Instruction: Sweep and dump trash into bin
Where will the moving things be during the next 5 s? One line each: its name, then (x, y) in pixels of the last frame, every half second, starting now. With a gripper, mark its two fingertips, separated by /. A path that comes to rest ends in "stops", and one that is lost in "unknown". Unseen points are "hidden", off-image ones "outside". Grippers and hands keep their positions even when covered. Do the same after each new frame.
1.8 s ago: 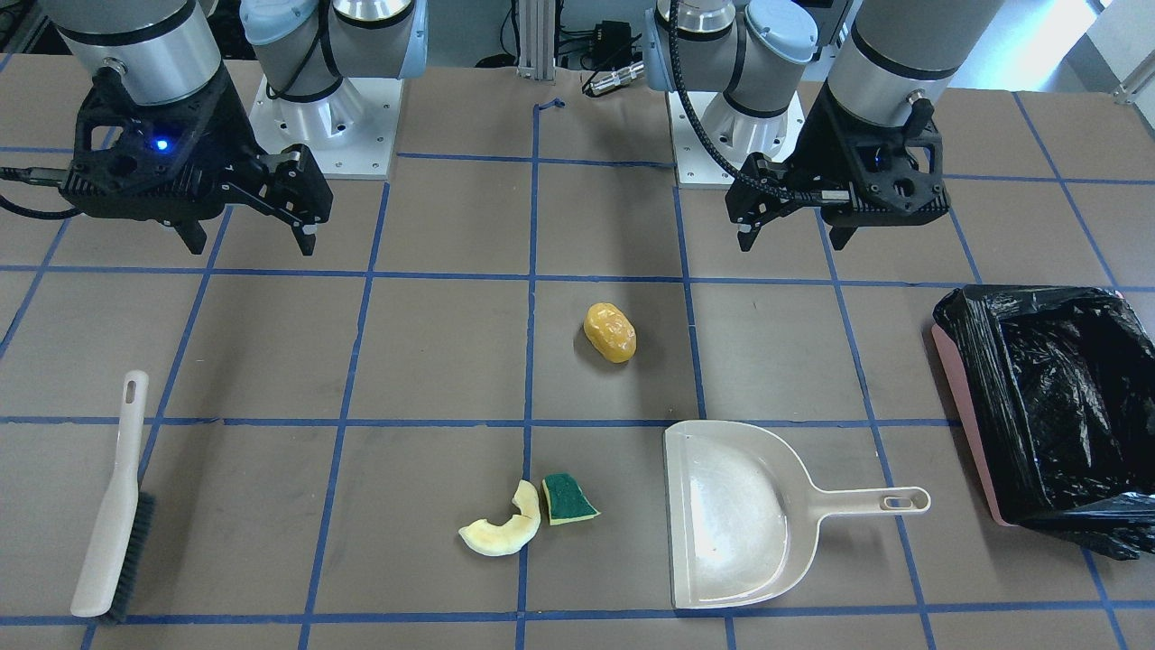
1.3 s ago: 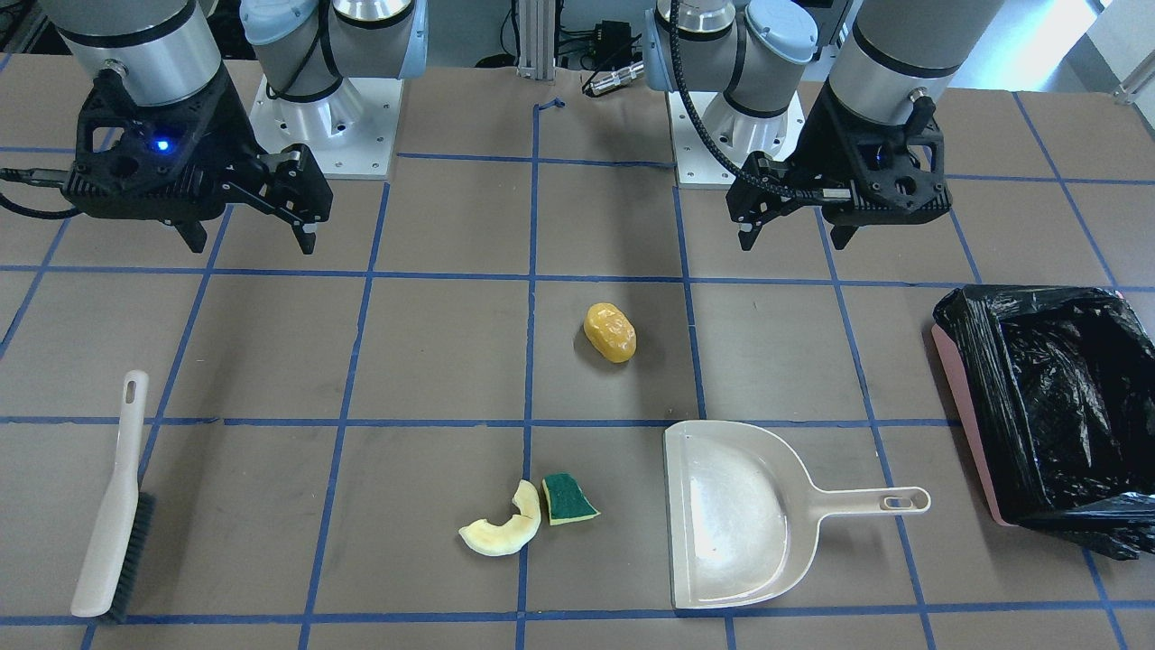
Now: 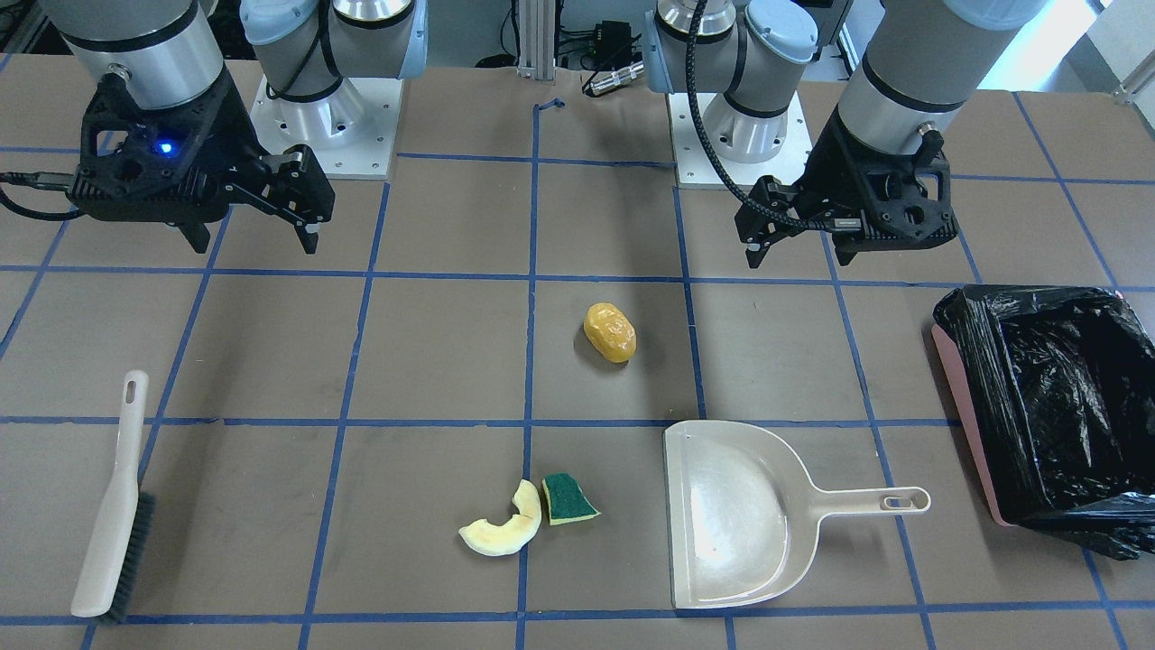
robot's left gripper: (835, 261)/(753, 264) (837, 257)/(755, 260) (839, 257)/(757, 260) (856, 284)/(779, 299) (864, 322)/(819, 369) (867, 384)/(857, 453) (878, 456)/(876, 530) (903, 468)/(907, 540) (898, 470)/(909, 542) (872, 474)/(886, 545) (869, 481)/(881, 540)
robot's right gripper: (310, 247)/(211, 246) (311, 248)/(212, 247) (291, 278)/(193, 277) (193, 362)/(97, 362) (139, 443)/(52, 448) (159, 448)/(83, 453) (167, 419)/(97, 424) (161, 407)/(100, 414) (167, 402)/(117, 407) (158, 406)/(125, 408) (150, 408)/(129, 410)

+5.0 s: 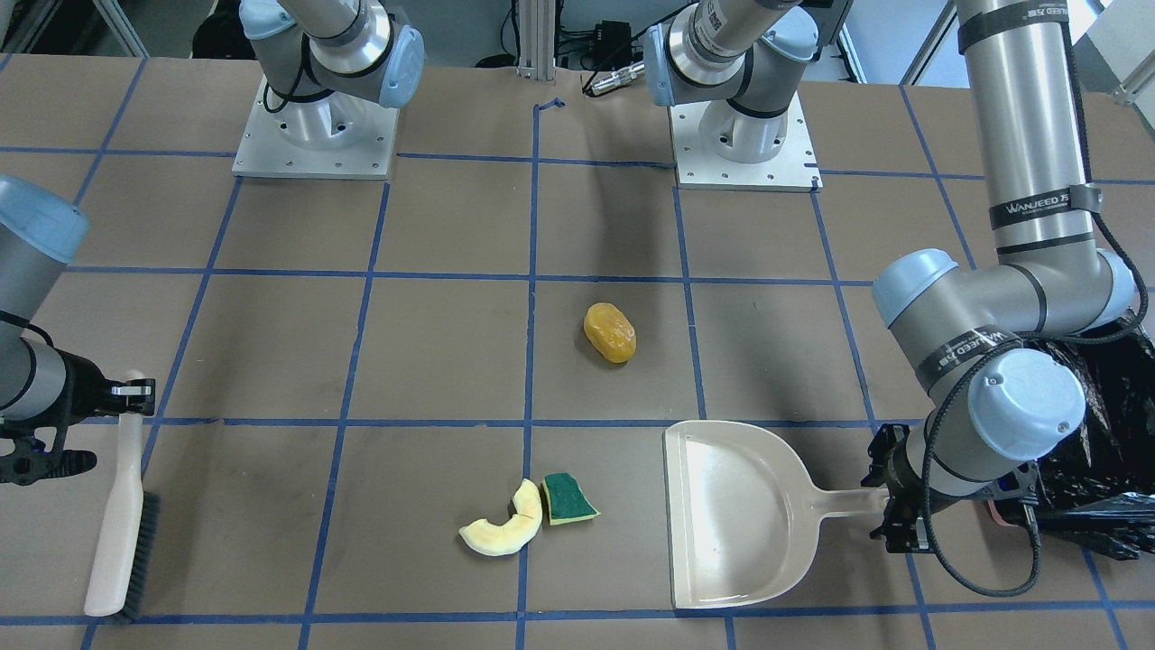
white hand brush: (123, 509) (118, 507) (181, 507) (276, 502) (355, 488) (435, 474) (507, 471) (568, 485) (629, 498) (605, 505) (570, 497)
beige dustpan: (756, 513) (755, 513) (745, 515) (731, 519) (721, 524) (710, 529) stops
pale yellow curved fruit slice: (505, 527) (505, 527) (505, 527) (509, 527) (517, 526) (524, 524) (553, 527) (614, 535) (676, 542) stops
green and yellow sponge: (568, 498) (568, 498) (568, 498) (570, 498) (575, 497) (579, 495) (598, 494) (643, 492) (687, 490) stops
robot's left gripper: (868, 483)/(879, 539) (862, 501)/(867, 527) (867, 504)/(872, 531) (830, 509)/(834, 535) (814, 509)/(820, 535) stops
robot's right gripper: (150, 408)/(129, 410) (142, 406)/(120, 407) (201, 402)/(177, 403) (327, 382)/(305, 381) (441, 364)/(421, 360) (488, 368)/(469, 364) (547, 366)/(529, 364) (625, 377)/(607, 377) (657, 394)/(638, 394) (641, 404)/(621, 404) (581, 391)/(561, 390)

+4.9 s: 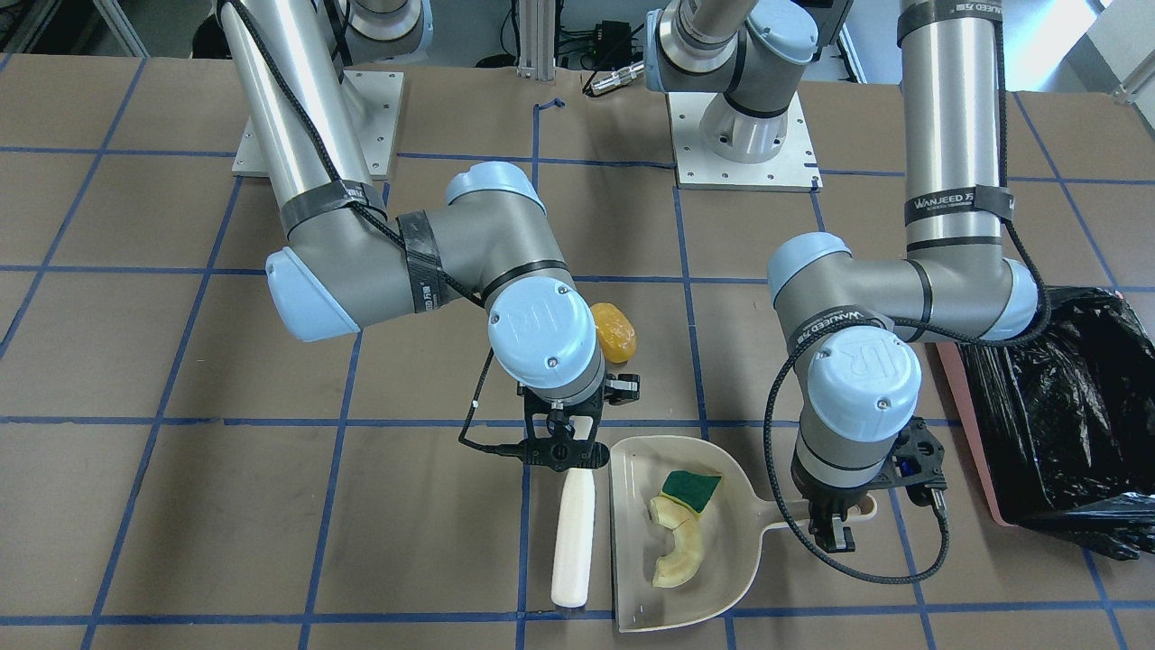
white hand brush: (574, 509) (551, 444) (528, 379) (505, 314) (529, 296) (556, 296) (582, 310) (608, 323) (635, 337) (658, 350) (572, 359)
beige dustpan: (704, 531) (724, 498) (744, 465) (763, 433) (746, 381) (733, 358) (727, 361) (723, 364) stops
yellow-orange potato: (610, 332) (610, 332) (610, 332) (610, 332) (610, 332) (615, 334) (624, 336) (642, 347) (669, 365) (695, 383) (693, 384)
pale yellow curved fruit slice: (679, 542) (699, 510) (720, 478) (740, 447) (723, 397) (709, 374) (702, 377) (704, 385) (713, 395) (722, 405) (724, 409)
green and yellow sponge: (689, 489) (711, 459) (733, 430) (754, 400) (736, 353) (721, 331) (713, 336) (713, 340) (720, 343) (727, 347) (729, 348)
robot's left gripper: (812, 503)/(818, 529) (818, 497)/(823, 523) (859, 486)/(865, 512) (875, 427)/(879, 451) (844, 355)/(847, 377) (827, 334)/(832, 354) (817, 340)/(822, 360) stops
robot's right gripper: (595, 396)/(575, 395) (541, 337)/(521, 335) (509, 256)/(489, 252) (534, 217)/(517, 211) (576, 200)/(560, 193) (601, 212)/(585, 205) (618, 225)/(602, 219) (649, 251)/(632, 248) (668, 269)/(651, 270) (659, 270)/(642, 271) (615, 258)/(598, 259)

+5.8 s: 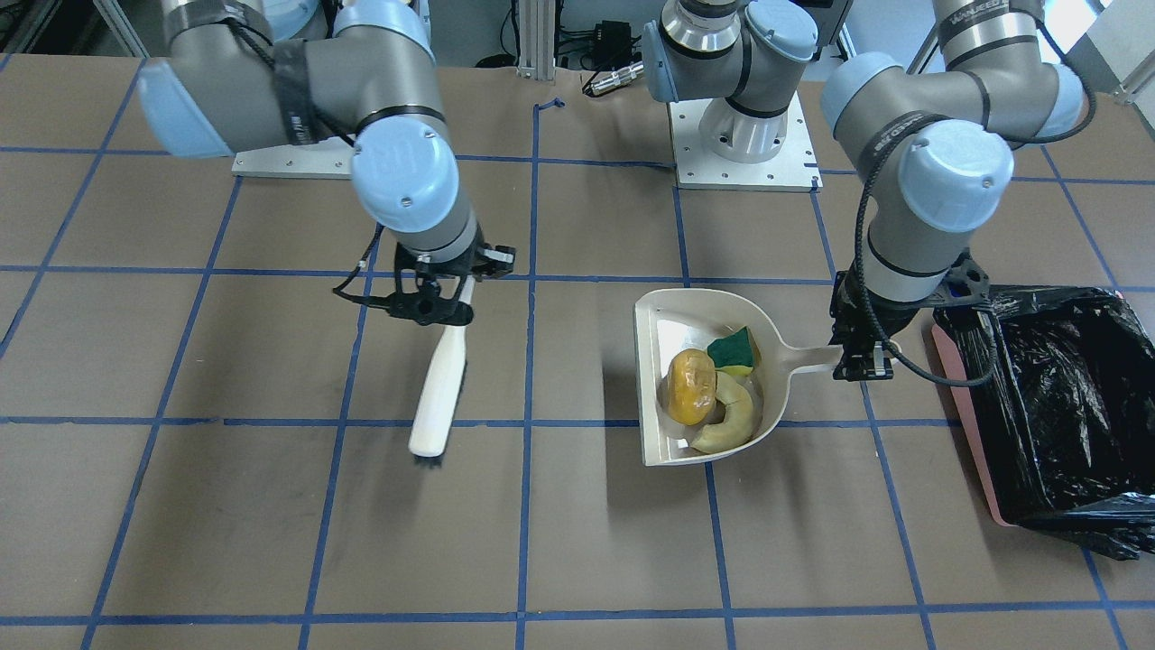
white hand brush: (442, 372) (303, 400) (187, 428) (135, 451) (134, 456) (134, 461) stops
beige dustpan: (725, 374) (788, 386) (875, 393) (1000, 392) (1059, 393) (1118, 393) (1141, 407) (1148, 426) stops
yellow-orange potato: (691, 386) (759, 396) (851, 401) (980, 397) (1044, 397) (1108, 397) (1133, 404) (1137, 413) (1075, 378) (1014, 343) (1011, 341)
pale yellow curved fruit slice: (727, 415) (798, 431) (895, 441) (1020, 439) hidden hidden hidden hidden hidden (1034, 376) (1039, 414)
green and yellow sponge: (731, 350) (794, 359) (880, 362) (1000, 356) (1065, 358) (1130, 360) hidden hidden hidden (1130, 363) (1077, 371)
robot's left gripper: (832, 354)/(838, 377) (873, 359)/(882, 384) (1000, 362)/(1015, 387) (1125, 344)/(1145, 368) outside outside outside outside outside outside outside
robot's right gripper: (482, 273)/(463, 270) (344, 300)/(323, 296) (223, 335)/(202, 334) (167, 356)/(146, 356) (165, 364)/(144, 364) (168, 366)/(147, 366) (171, 368)/(150, 368) (173, 371)/(143, 371) (180, 375)/(107, 374) (127, 358)/(40, 354) (109, 277)/(6, 267)

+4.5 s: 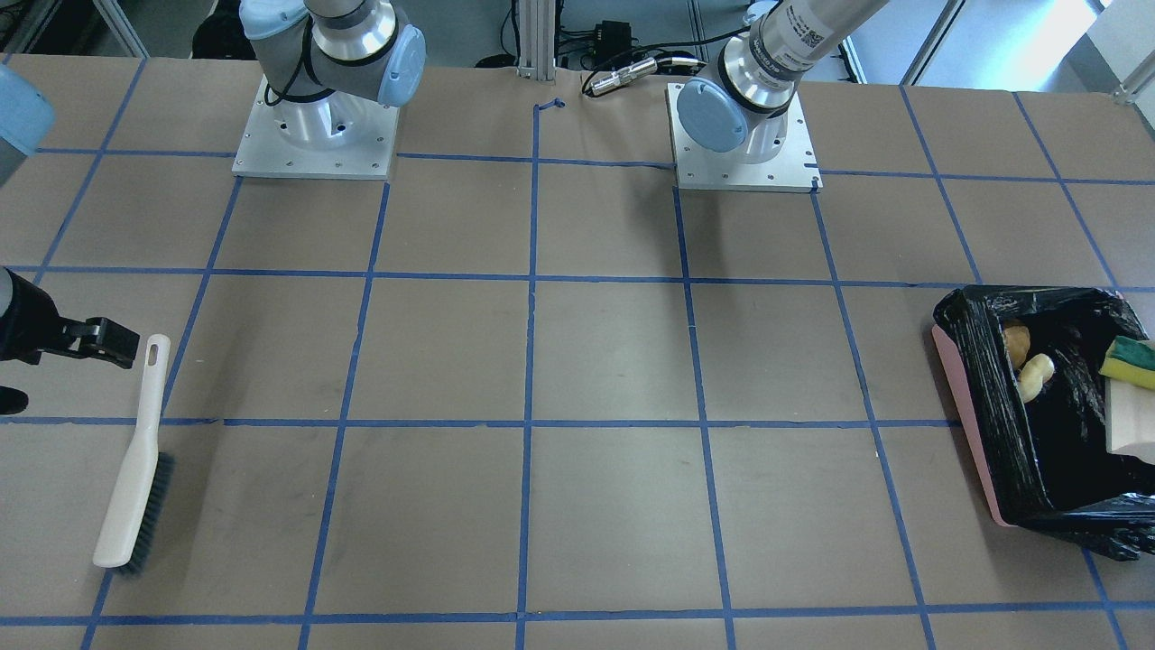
beige dustpan: (1148, 415) (1150, 419) (1149, 424) (1078, 476) (958, 509) (816, 531) (787, 529) (765, 525) (761, 522) stops
pale yellow curved fruit slice: (1034, 376) (1039, 413) (1043, 450) hidden hidden hidden hidden hidden hidden hidden hidden
green and yellow sponge: (1132, 363) (1078, 371) (1027, 379) (1027, 379) hidden hidden hidden hidden hidden hidden (1027, 379)
robot's left gripper: outside outside outside outside (1081, 521)/(1096, 551) (944, 530)/(951, 558) (891, 514)/(895, 541) (878, 514)/(882, 541) (871, 516)/(875, 543) (870, 515)/(874, 541) (882, 507)/(886, 534)
robot's right gripper: (128, 360)/(42, 355) (107, 278)/(4, 268) (248, 250)/(143, 241) (293, 237)/(194, 232) (290, 255)/(190, 251) (284, 267)/(180, 264) stops

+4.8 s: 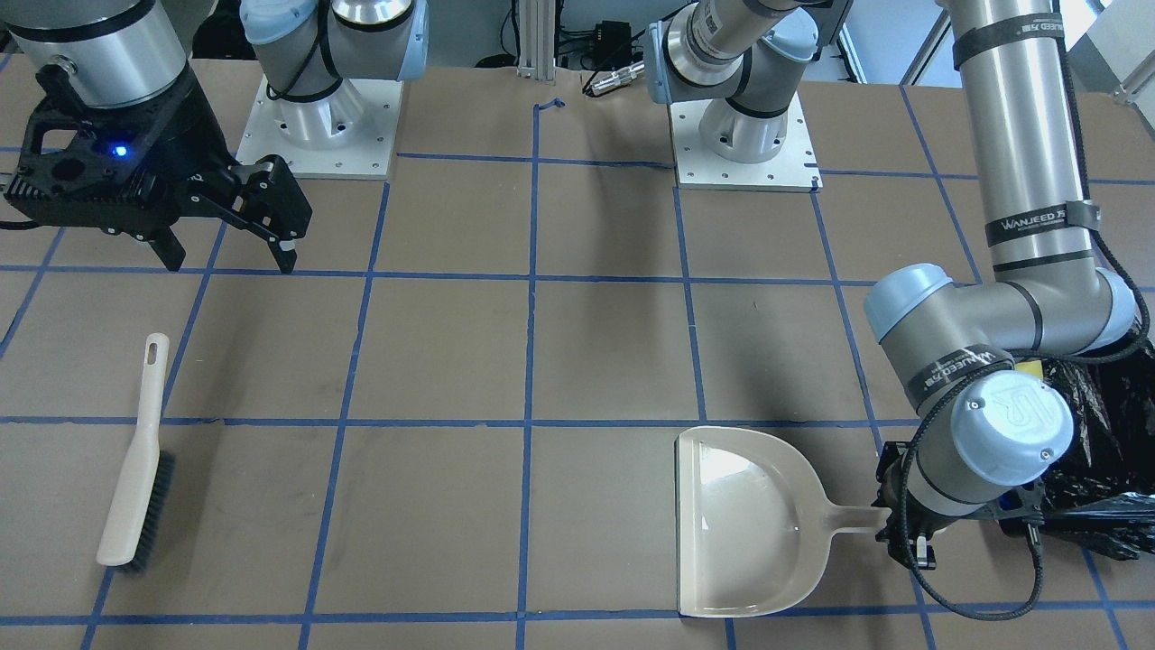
robot's left gripper: (878, 511)/(883, 538) (880, 499)/(884, 526) (870, 499)/(873, 525) (866, 501)/(869, 527) (867, 493)/(872, 535) (896, 480)/(894, 530) (926, 430)/(905, 483) (868, 406)/(814, 453) (801, 381)/(722, 401) (839, 293)/(750, 286) (860, 256)/(770, 247)

